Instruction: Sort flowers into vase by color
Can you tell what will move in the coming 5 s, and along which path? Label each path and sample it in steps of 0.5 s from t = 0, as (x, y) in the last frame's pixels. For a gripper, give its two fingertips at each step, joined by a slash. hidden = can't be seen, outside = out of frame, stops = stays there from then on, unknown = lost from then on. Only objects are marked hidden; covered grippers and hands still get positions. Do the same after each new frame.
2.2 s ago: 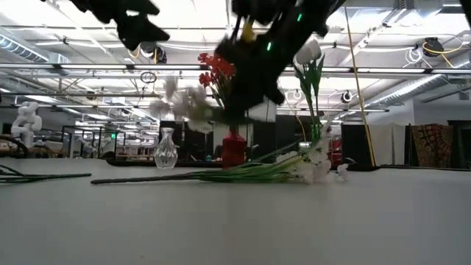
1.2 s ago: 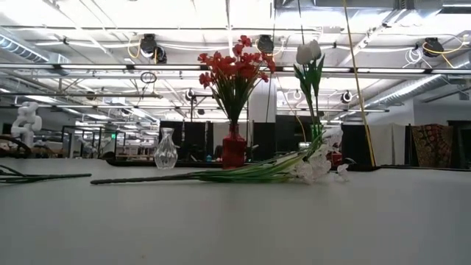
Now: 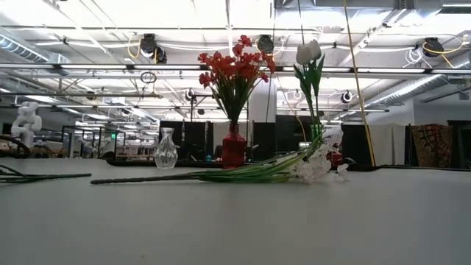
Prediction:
white flower bunch: hidden (210, 4) (207, 8) (203, 12) (204, 13) (204, 13) (204, 13) (194, 13) (167, 15) (161, 27) (160, 51)
robot's left gripper: outside outside outside outside outside outside outside outside outside (167, 22)/(167, 21) (164, 56)/(164, 55)
robot's right gripper: outside outside outside outside/(201, 1) outside outside outside outside (223, 28)/(230, 39) (230, 37)/(238, 48) (231, 39)/(239, 50)

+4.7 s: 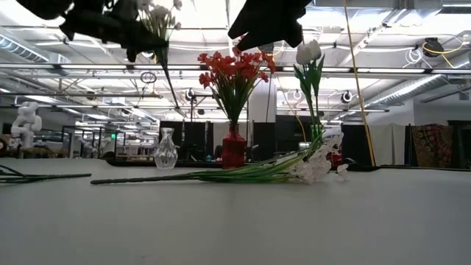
white flower bunch: (161, 38) (160, 59) (158, 63) (157, 65) (161, 71) (166, 99) (170, 103) stops
robot's left gripper: (167, 44)/(167, 43) (165, 62)/(165, 61) (164, 71)/(164, 71) (163, 72)/(163, 72) (167, 79)/(168, 77) (160, 101)/(167, 96) (137, 75)/(147, 70) (121, 20)/(120, 3) (130, 30)/(116, 7) (150, 93)/(133, 80) (172, 162)/(159, 160)
robot's right gripper: (230, 37)/(238, 48) (232, 40)/(239, 50) (232, 46)/(239, 55) (232, 48)/(239, 56) (231, 48)/(238, 55) (232, 48)/(238, 55) (232, 51)/(239, 57) (235, 57)/(241, 62) (252, 74)/(257, 77) (261, 80)/(266, 83) (262, 75)/(267, 78)

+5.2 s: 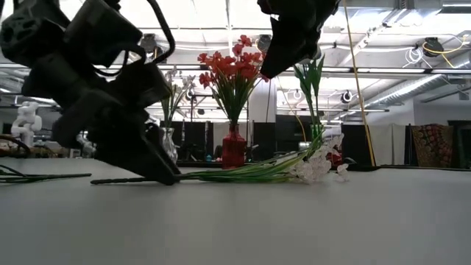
white flower bunch: (254, 169) (274, 170) (210, 43) hidden hidden hidden (171, 2) (192, 8) (205, 15) (207, 16) (177, 16)
robot's left gripper: (179, 184)/(169, 187) (181, 182)/(180, 182) (147, 59)/(146, 59) outside outside outside outside outside outside outside outside
robot's right gripper: (262, 74)/(267, 78) (262, 74)/(267, 78) (284, 18)/(290, 23) outside/(265, 2) outside outside outside outside outside outside outside/(208, 5)

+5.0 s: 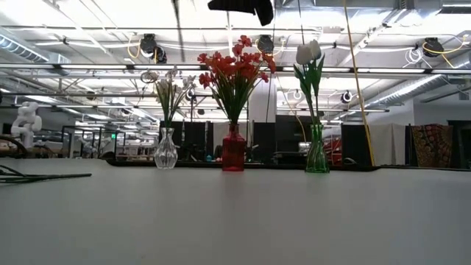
white flower bunch: (177, 16) (167, 31) (181, 57) (181, 59) (182, 58) (182, 71) (177, 85) (174, 95) stops
robot's left gripper: outside (172, 29)/(172, 29) (185, 64)/(185, 64) (186, 64)/(186, 64) (185, 62)/(186, 62) (185, 74)/(186, 74) (181, 92)/(184, 92) (161, 84)/(167, 82) (166, 42)/(170, 33) (152, 14)/(133, 1) (88, 69)/(43, 63)
robot's right gripper: outside/(208, 5) (205, 5)/(213, 18) (208, 17)/(217, 28) (208, 17)/(216, 28) (208, 17)/(216, 28) (208, 16)/(216, 28) (208, 16)/(216, 28) (209, 18)/(217, 29) (209, 19)/(217, 30) (222, 38)/(227, 48) (242, 52)/(244, 62)

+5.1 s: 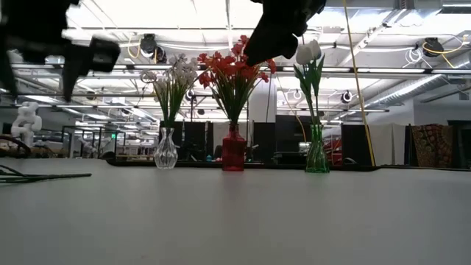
white flower bunch: (26, 176) (26, 176) (32, 153) hidden hidden hidden hidden (217, 9) (220, 12) hidden hidden
robot's left gripper: (71, 95)/(19, 92) (42, 180)/outside (27, 184)/(16, 185) (62, 4)/(61, 4) outside outside outside outside outside outside outside
robot's right gripper: (244, 53)/(246, 63) (246, 52)/(247, 63) (246, 52)/(247, 63) (242, 53)/(243, 62) outside outside outside outside (206, 6)/(206, 6) (206, 7)/(207, 7) (207, 9)/(208, 11)

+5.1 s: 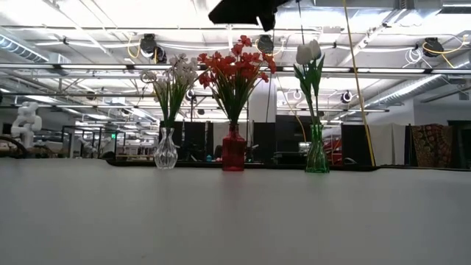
white flower bunch: hidden (155, 25) (145, 43) (149, 54) (150, 55) (151, 71) (149, 89) (147, 96) stops
robot's left gripper: outside (151, 18)/(152, 17) (149, 52)/(149, 52) (157, 68)/(158, 68) (156, 69)/(157, 69) (157, 81)/(159, 81) (141, 104)/(151, 104) (143, 101)/(146, 94) (126, 66)/(115, 54) (125, 48)/(122, 45) (130, 68)/(129, 68)
robot's right gripper: (209, 14)/(212, 17) (214, 30)/(221, 36) (214, 30)/(221, 36) (214, 30)/(221, 36) (214, 30)/(221, 36) (214, 30)/(221, 36) (214, 30)/(221, 36) (214, 29)/(221, 35) outside (245, 25)/(245, 25) (295, 80)/(295, 80)

